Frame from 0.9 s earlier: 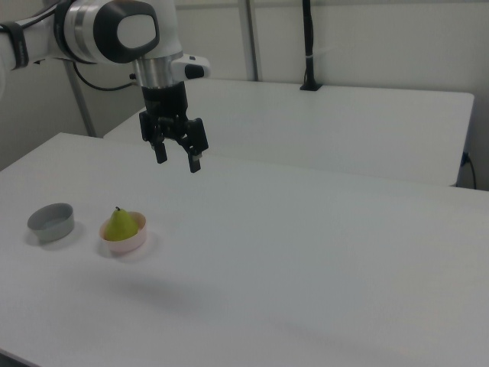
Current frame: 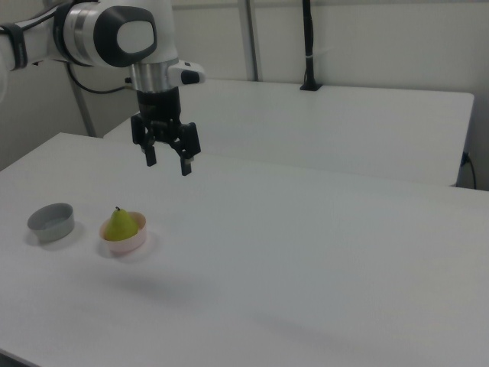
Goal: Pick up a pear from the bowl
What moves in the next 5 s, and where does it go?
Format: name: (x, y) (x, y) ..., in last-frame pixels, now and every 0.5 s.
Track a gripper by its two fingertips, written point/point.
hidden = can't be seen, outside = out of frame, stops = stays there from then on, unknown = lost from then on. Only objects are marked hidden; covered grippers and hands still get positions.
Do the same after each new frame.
green pear: (121, 228) (121, 228) (121, 228) (123, 228) (123, 227) (123, 221) (116, 181) (140, 168) (187, 181) (200, 206) (206, 228)
gripper: (188, 175)/(156, 167) (133, 156)/(99, 153) (127, 195)/(94, 194) (138, 227)/(107, 230) (137, 230)/(110, 234) (137, 224)/(111, 228) (126, 179)/(99, 183) (146, 169)/(117, 171) (204, 186)/(173, 186) (217, 213)/(188, 212) (217, 236)/(188, 235)

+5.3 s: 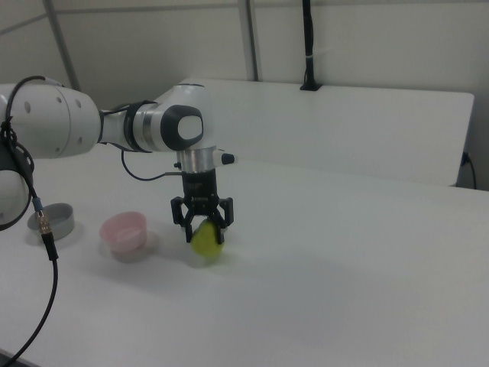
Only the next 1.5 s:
gripper: (220, 244)/(192, 243) (224, 242)/(190, 241) (220, 206)/(186, 206) (218, 178)/(183, 175)

